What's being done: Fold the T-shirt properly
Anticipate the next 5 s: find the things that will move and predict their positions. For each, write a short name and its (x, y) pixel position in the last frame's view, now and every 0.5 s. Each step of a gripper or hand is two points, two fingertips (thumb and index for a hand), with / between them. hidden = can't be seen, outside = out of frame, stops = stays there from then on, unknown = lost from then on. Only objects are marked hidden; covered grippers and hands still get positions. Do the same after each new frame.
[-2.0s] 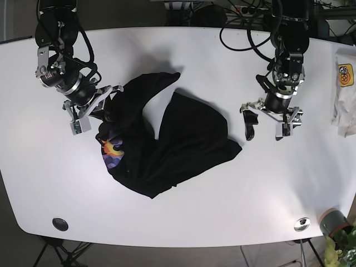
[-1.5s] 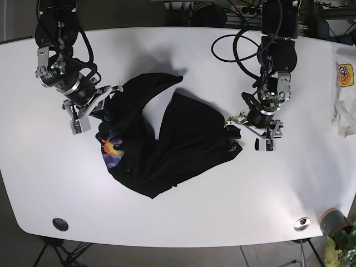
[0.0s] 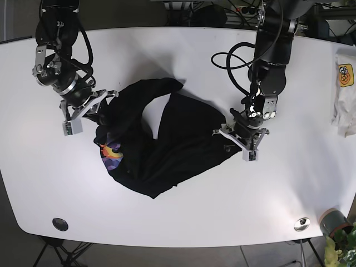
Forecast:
black printed T-shirt: (162, 139) (164, 136) (174, 142) (178, 170) (183, 199) (192, 231) (190, 232) (182, 184) (187, 152) (192, 136) (190, 128)
robot's left gripper: (238, 152)/(228, 152) (244, 150)/(243, 150) (267, 172)/(266, 172) (299, 198)/(297, 198) (315, 228)/(314, 228) outside (334, 264)/(333, 264) (316, 204)/(315, 204) (311, 161)/(310, 161) (312, 135)/(311, 135) (313, 122)/(312, 122)
robot's right gripper: (109, 124)/(107, 124) (95, 129)/(94, 129) (81, 145)/(79, 145) (57, 179)/(55, 178) (59, 214)/(57, 214) (58, 264)/(56, 264) (50, 245)/(48, 244) (64, 177)/(62, 177) (79, 132)/(78, 131) (90, 98)/(88, 97) (92, 83)/(90, 83)

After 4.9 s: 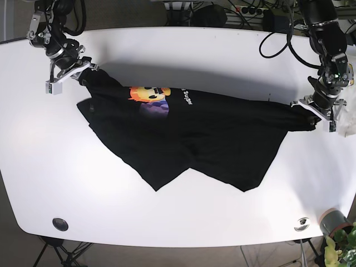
black printed T-shirt: (190, 129) (191, 124) (191, 126) (192, 123) (192, 122) (192, 122) (192, 122) (193, 122) (193, 122) (193, 122) (189, 127)
robot's left gripper: (312, 125)/(311, 125) (312, 118)/(312, 118) (312, 118)/(311, 118) (312, 118)/(311, 118) (312, 118)/(311, 118) (313, 119)/(312, 119) (313, 119)/(312, 119) (313, 119)/(312, 119) (313, 119)/(312, 119) (313, 119)/(312, 119) (315, 135)/(314, 135)
robot's right gripper: (92, 85)/(90, 85) (98, 81)/(85, 77) (92, 94)/(75, 89) (87, 120)/(70, 118) (88, 134)/(72, 131) (96, 153)/(79, 148) (108, 148)/(91, 146) (128, 149)/(110, 147) (134, 150)/(119, 147) (125, 147)/(124, 147) (109, 154)/(108, 154)

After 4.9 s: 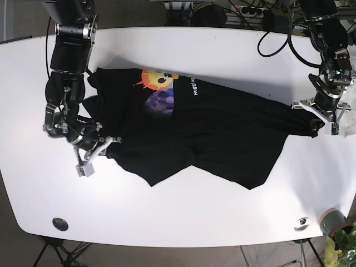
black printed T-shirt: (190, 125) (186, 138) (172, 170) (174, 217) (178, 245) (181, 220) (178, 170) (177, 153) (177, 137) (179, 130) (180, 125)
white garment with yellow logo: (346, 93) (346, 93) (346, 93) (346, 93) (346, 93) (346, 93) (346, 93) (346, 120) (345, 147) (345, 155) (352, 161)
human hand: outside outside outside outside outside outside outside outside (355, 182)/(352, 189) (354, 177)/(339, 192) outside
robot's left gripper: (314, 130)/(313, 130) (317, 168)/(316, 168) (296, 213)/(295, 213) outside outside (316, 254)/(315, 254) (308, 197)/(306, 197) (299, 145)/(298, 145) (297, 111)/(296, 111) (301, 100)/(301, 100) (302, 97)/(300, 96)
robot's right gripper: (119, 154)/(118, 154) (89, 168)/(88, 168) (65, 207)/(63, 207) (53, 259)/(52, 259) outside (44, 244)/(43, 244) (53, 181)/(51, 181) (69, 132)/(67, 133) (76, 105)/(74, 105) (76, 95)/(74, 95) (81, 85)/(79, 85)

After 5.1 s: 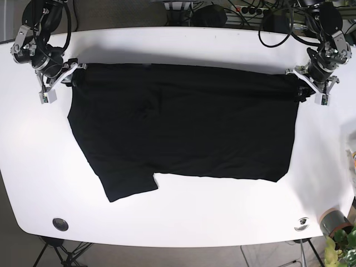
black printed T-shirt: (180, 125) (180, 122) (180, 121) (180, 121) (180, 121) (181, 118) (186, 107) (186, 99) stops
robot's left gripper: (306, 97)/(297, 96) (312, 103)/(294, 101) (310, 103)/(291, 100) (302, 102)/(283, 98) (303, 93)/(285, 91) (296, 90)/(294, 90) (303, 69)/(301, 69) (310, 71)/(295, 68) (316, 93)/(299, 89) (323, 126)/(307, 123) (314, 147)/(297, 145)
robot's right gripper: (82, 84)/(75, 84) (92, 84)/(73, 85) (78, 80)/(59, 81) (84, 71)/(66, 72) (85, 73)/(68, 73) (80, 72)/(78, 72) (81, 56)/(79, 56) (89, 53)/(73, 53) (89, 67)/(69, 68) (82, 100)/(62, 100) (83, 130)/(65, 130)

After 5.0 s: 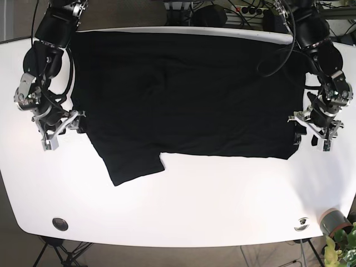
black printed T-shirt: (186, 99) (186, 99) (186, 99) (186, 99) (186, 99) (186, 98) (189, 98) (191, 97) (192, 95) stops
robot's left gripper: (314, 147)/(297, 145) (304, 156)/(288, 155) (304, 153)/(288, 152) (305, 151)/(289, 151) (307, 152)/(292, 154) (300, 151)/(286, 153) (292, 154)/(290, 154) (298, 155)/(298, 155) (303, 154)/(302, 155) (311, 140)/(310, 140) (309, 137)/(308, 137)
robot's right gripper: (83, 130)/(65, 130) (96, 157)/(79, 157) (103, 153)/(87, 152) (121, 152)/(106, 152) (114, 149)/(112, 149) (114, 149)/(112, 149) (115, 148)/(112, 148) (112, 155)/(111, 155) (104, 160)/(102, 160) (97, 143)/(96, 143) (107, 151)/(89, 155)

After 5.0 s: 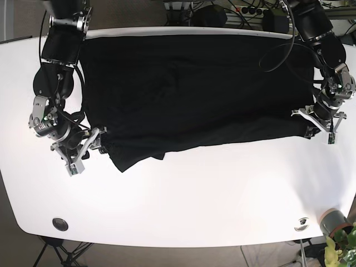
black printed T-shirt: (192, 93) (192, 93) (192, 93) (191, 96) (190, 99) (189, 93) (189, 81) stops
robot's left gripper: (309, 137)/(308, 137) (308, 138)/(307, 138) (308, 139)/(307, 139) (307, 141)/(306, 142) (305, 149)/(305, 149) (304, 135)/(303, 135) (302, 112)/(301, 111) (302, 98)/(298, 97) (319, 104)/(301, 100) (310, 103)/(292, 99) (307, 95)/(290, 92)
robot's right gripper: (107, 151)/(89, 155) (113, 154)/(94, 154) (131, 149)/(115, 151) (123, 151)/(122, 151) (101, 157)/(99, 157) (98, 134)/(96, 134) (98, 108)/(92, 109) (108, 89)/(92, 93) (100, 99)/(77, 103) (112, 106)/(89, 109) (120, 101)/(99, 102)

